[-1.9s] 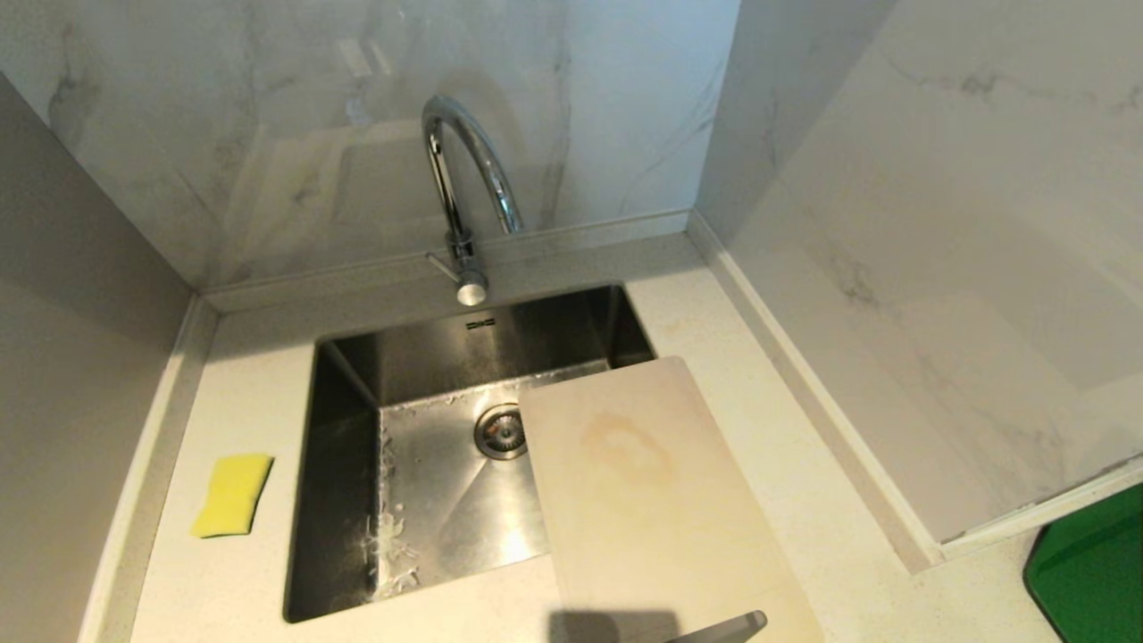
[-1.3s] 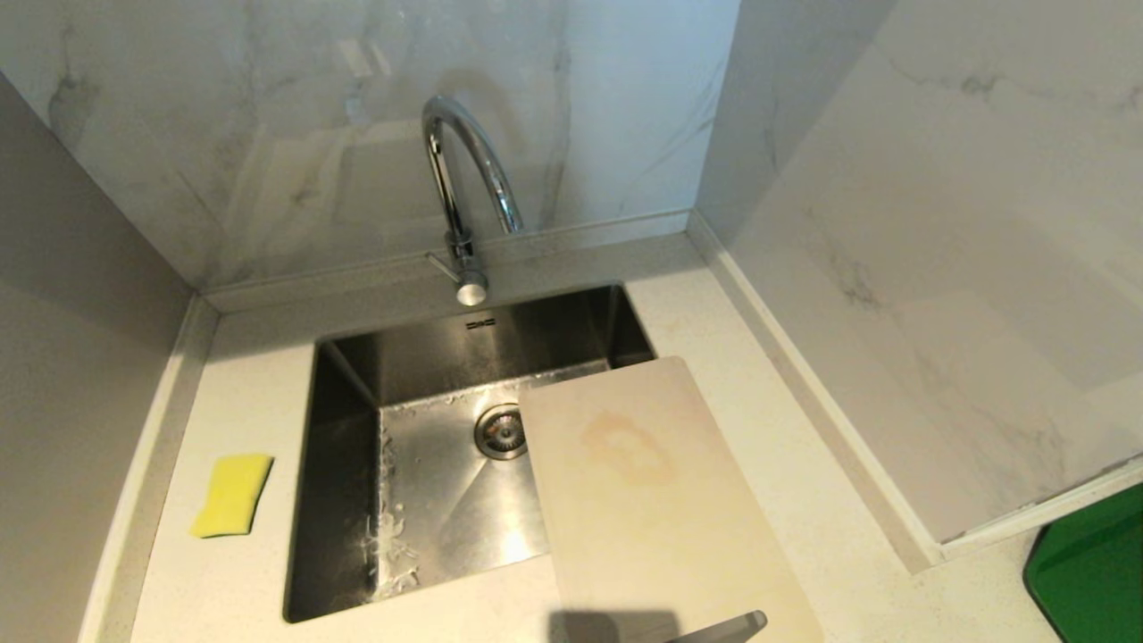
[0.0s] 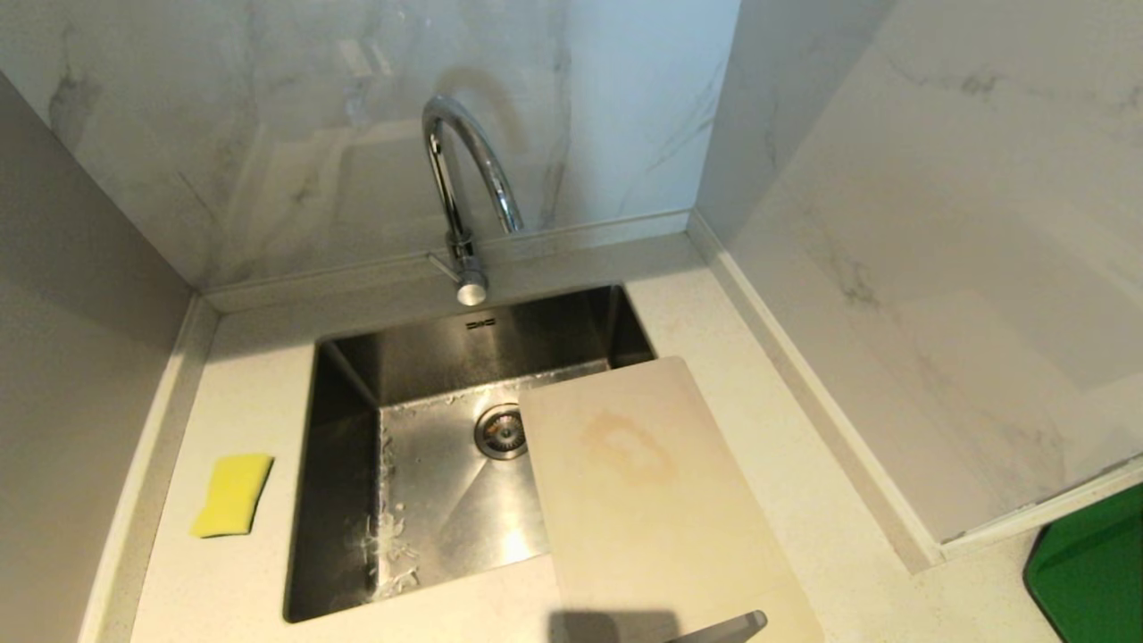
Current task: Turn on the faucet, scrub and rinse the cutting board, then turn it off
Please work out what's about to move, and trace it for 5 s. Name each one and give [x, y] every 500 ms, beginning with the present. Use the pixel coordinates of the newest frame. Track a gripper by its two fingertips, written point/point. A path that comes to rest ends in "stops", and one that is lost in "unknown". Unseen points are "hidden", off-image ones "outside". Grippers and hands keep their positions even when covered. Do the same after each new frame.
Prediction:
left gripper: outside outside outside [302, 313]/[298, 309] [345, 284]/[342, 281] [385, 263]/[381, 260] [405, 254]/[401, 250] [416, 234]/[412, 230] [426, 234]/[422, 230] [432, 242]/[428, 238] [434, 255]/[430, 250]

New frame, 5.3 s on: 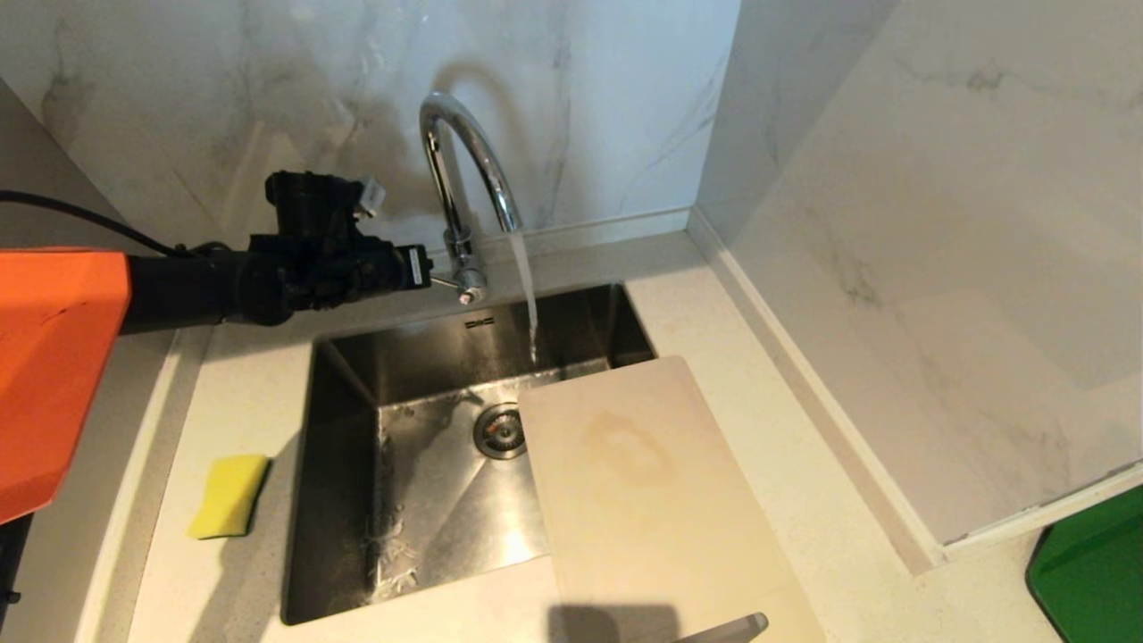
left gripper: [434, 266]/[430, 261] [391, 277]/[388, 272] [348, 288]/[345, 282] [291, 331]/[288, 326] [205, 440]/[202, 434] [136, 527]/[134, 522] outside outside outside outside outside

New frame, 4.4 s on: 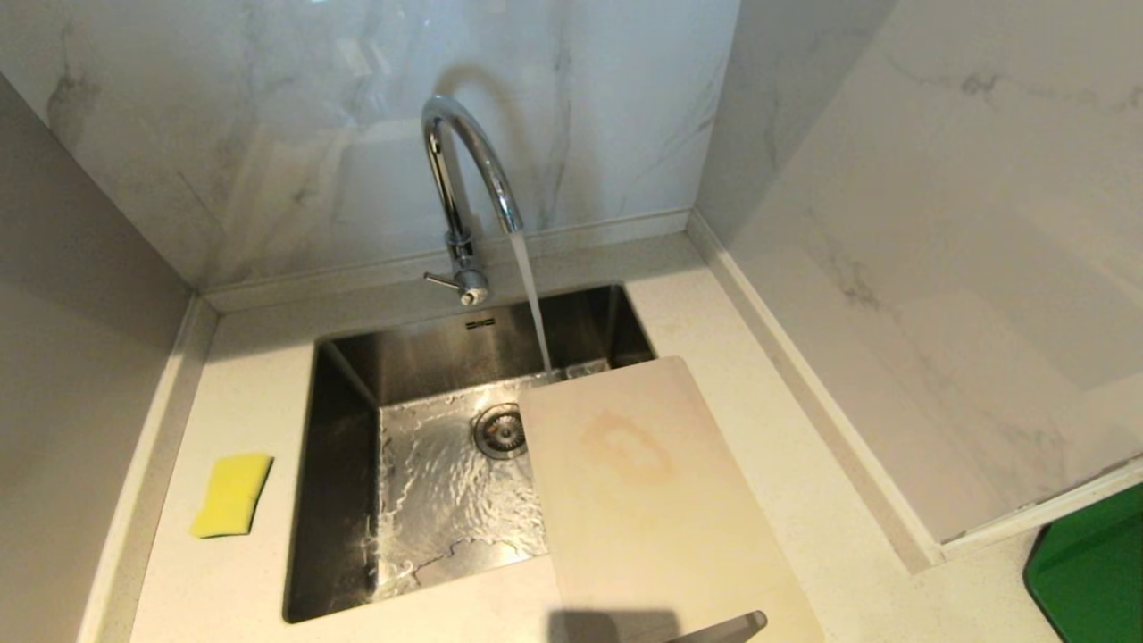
yellow sponge: [232, 495] [232, 495] [232, 495] [232, 495] [232, 495] [232, 495] [232, 495] [232, 495] [232, 495] [224, 485] [208, 468]
left gripper: outside outside outside outside [165, 560]/[152, 554] [220, 522]/[180, 515] [261, 495]/[201, 486] [262, 496]/[204, 488] [262, 496]/[207, 489] [246, 487]/[210, 482] [223, 472]/[200, 465]

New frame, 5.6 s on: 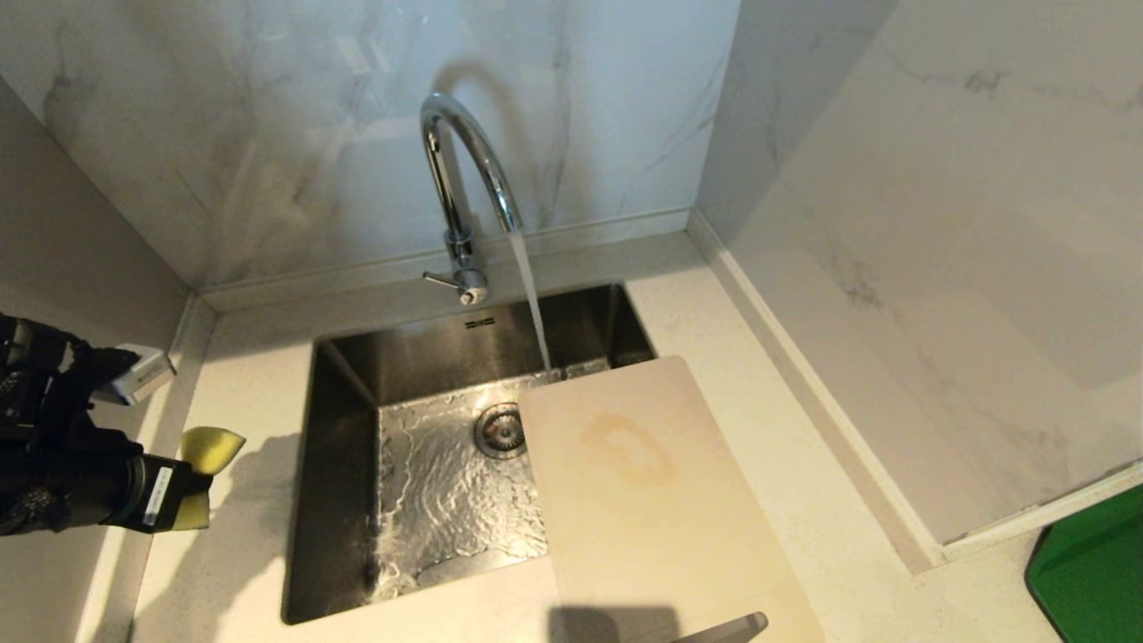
chrome faucet handle: [461, 288] [461, 288] [461, 288] [461, 288] [461, 288] [461, 288] [461, 288] [461, 288] [461, 288] [469, 262] [477, 237]
yellow sponge: [198, 477] [119, 554] [82, 641] hidden hidden hidden hidden hidden hidden hidden hidden
beige cutting board: [659, 523] [659, 523] [659, 523] [659, 523] [659, 523] [659, 523] [659, 523] [659, 523] [659, 523] [655, 483] [652, 439]
left gripper: [212, 482]/[195, 475] [141, 552]/[125, 547] outside outside outside outside outside outside outside outside outside

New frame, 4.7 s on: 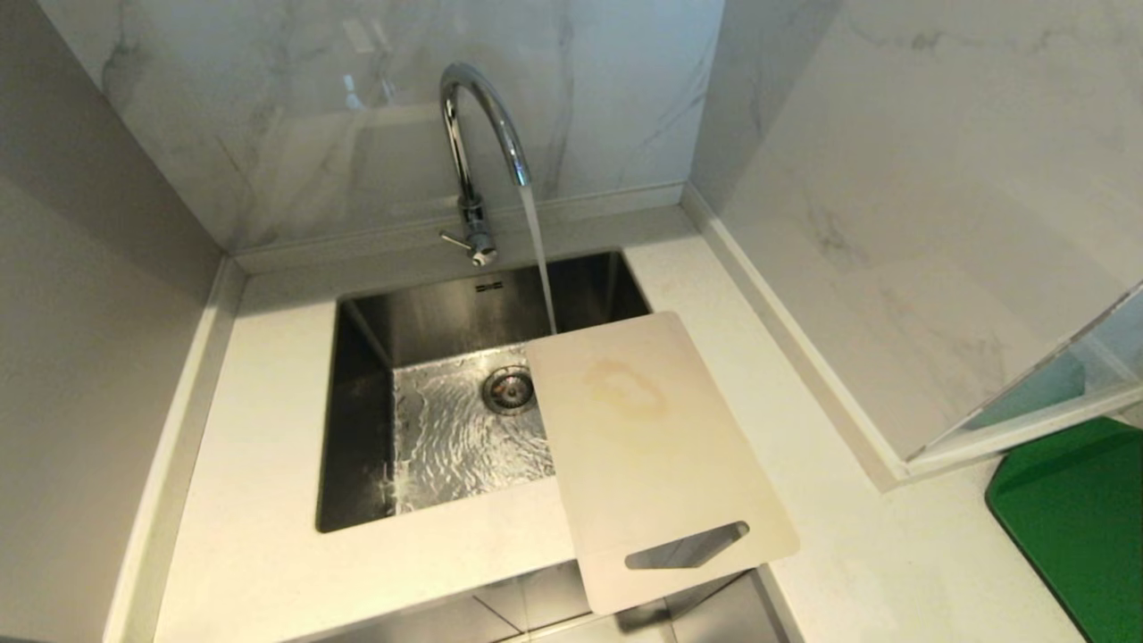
chrome faucet handle: [473, 250] [479, 230] [482, 218] stops
beige cutting board: [654, 464] [651, 426] [650, 404] stops
right gripper: outside outside outside [1109, 611]/[1114, 618] [996, 574]/[1003, 580] [852, 528]/[862, 546] [784, 507]/[799, 554] [716, 487]/[737, 561] [682, 483]/[708, 576] [678, 494]/[708, 590] [675, 492]/[704, 589]

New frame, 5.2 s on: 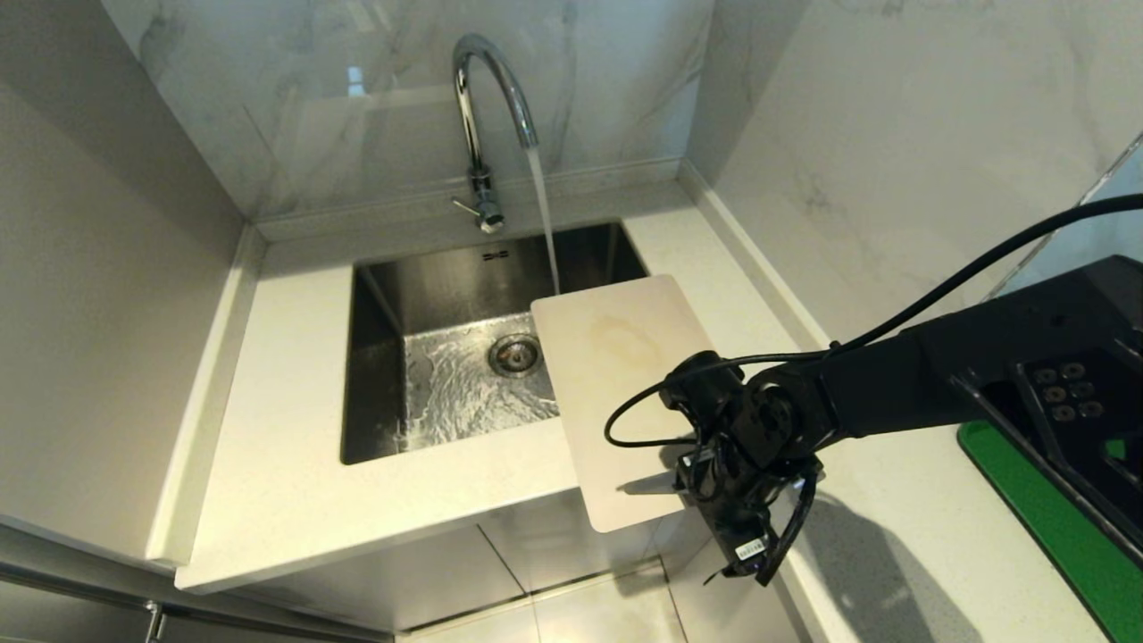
beige cutting board: [650, 404] [650, 404] [650, 404] [650, 404] [646, 406] [634, 415] [644, 420] [662, 406] [685, 365] [707, 324] [736, 286]
right gripper: [673, 488]/[702, 584] [672, 489]/[700, 584] [669, 489]/[696, 583] [664, 489]/[688, 582] [660, 489]/[675, 551] [666, 482]/[677, 505] [697, 460]/[707, 480] [730, 421]/[739, 438] [748, 360]/[757, 373] [766, 299]/[775, 309] [779, 248]/[788, 257]

